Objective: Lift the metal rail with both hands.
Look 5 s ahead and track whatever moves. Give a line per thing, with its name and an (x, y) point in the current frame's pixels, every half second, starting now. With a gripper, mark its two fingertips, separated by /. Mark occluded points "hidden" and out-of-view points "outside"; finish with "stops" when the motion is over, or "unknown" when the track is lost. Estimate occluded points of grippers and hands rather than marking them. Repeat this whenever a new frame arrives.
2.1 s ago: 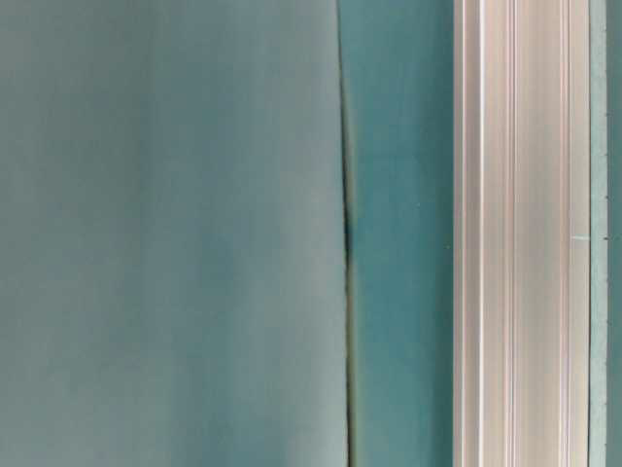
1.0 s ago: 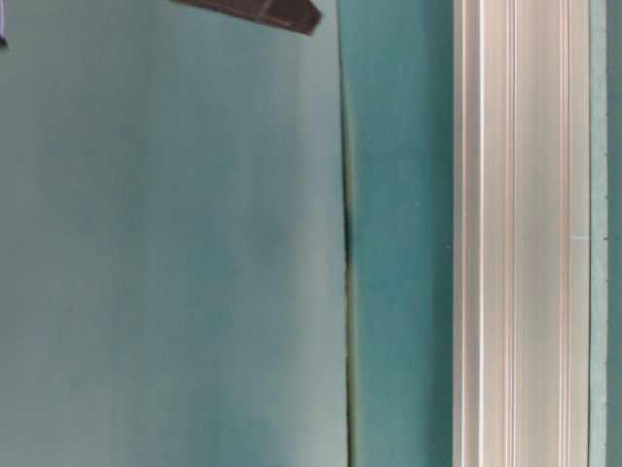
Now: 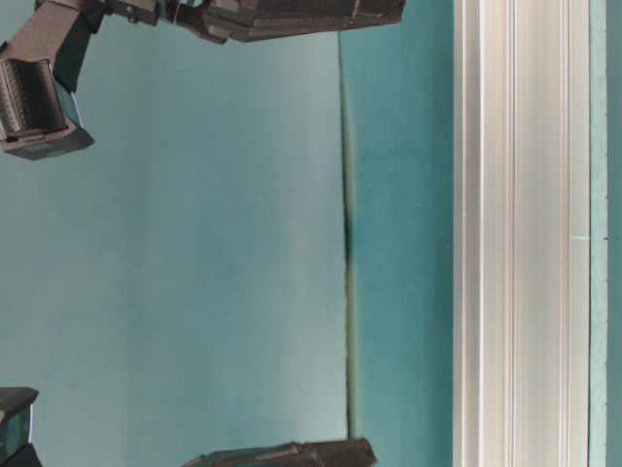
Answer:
silver metal rail: (522, 236) (522, 236) (522, 236) (522, 236) (522, 236) (522, 236) (514, 232) (450, 230) (351, 231) (251, 232) (149, 232)
right gripper: (402, 12)/(395, 10) (431, 15)/(391, 41) (468, 16)/(416, 50) (543, 15)/(486, 50) (574, 14)/(524, 45) (567, 14)/(533, 35) (560, 9)/(526, 30) (495, 4)/(463, 24) (392, 2)/(365, 17) (288, 0)/(263, 12) (180, 0)/(157, 7)
left gripper: (375, 455)/(369, 449) (422, 465)/(397, 456) (484, 465)/(437, 448) (565, 465)/(505, 438) (585, 465)/(533, 436) (573, 465)/(539, 445) (560, 461)/(528, 443) (489, 461)/(460, 447) (384, 465)/(358, 455) (319, 465)/(294, 460) outside

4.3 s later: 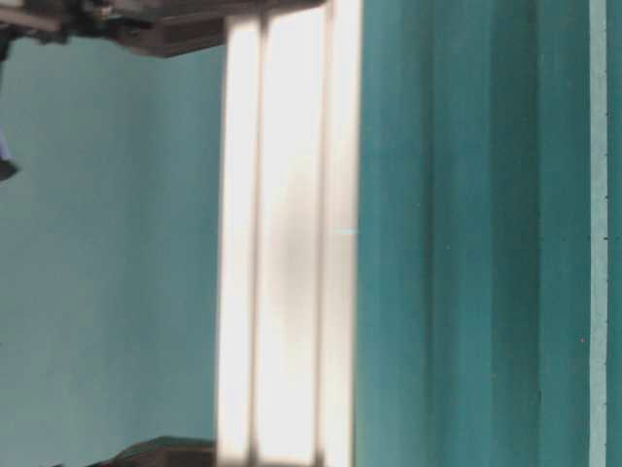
silver metal rail: (289, 232) (187, 232) (86, 232) (6, 233) hidden hidden hidden (155, 241) (309, 248) (398, 252) (456, 250)
right gripper: (328, 0)/(303, 14) (221, 0)/(197, 9) (113, 0)/(90, 4) (27, 0)/(6, 0) outside outside outside (183, 30)/(159, 40) (337, 45)/(310, 57) (422, 47)/(394, 61) (484, 37)/(455, 53)
left gripper: (319, 465)/(294, 460) outside outside outside outside outside outside (190, 465)/(167, 458) (344, 465)/(318, 457) (445, 465)/(415, 458) (504, 465)/(473, 458)

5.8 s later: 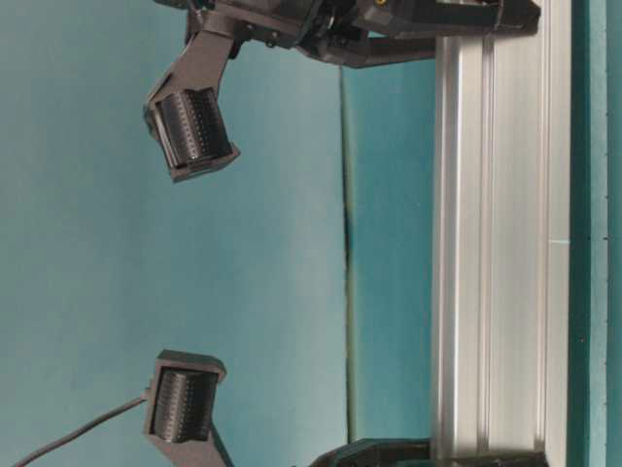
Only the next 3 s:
silver metal rail: (502, 240) (518, 239) (522, 239) stops
right gripper: (539, 21)/(508, 41) (554, 20)/(522, 41) (560, 21)/(528, 42) (559, 14)/(521, 35) (557, 4)/(512, 25) (450, 12)/(416, 17) (261, 34)/(255, 10)
left gripper: (546, 465)/(513, 452) (567, 464)/(532, 451) (572, 465)/(537, 451) (567, 465)/(526, 449) (559, 465)/(512, 448) outside outside

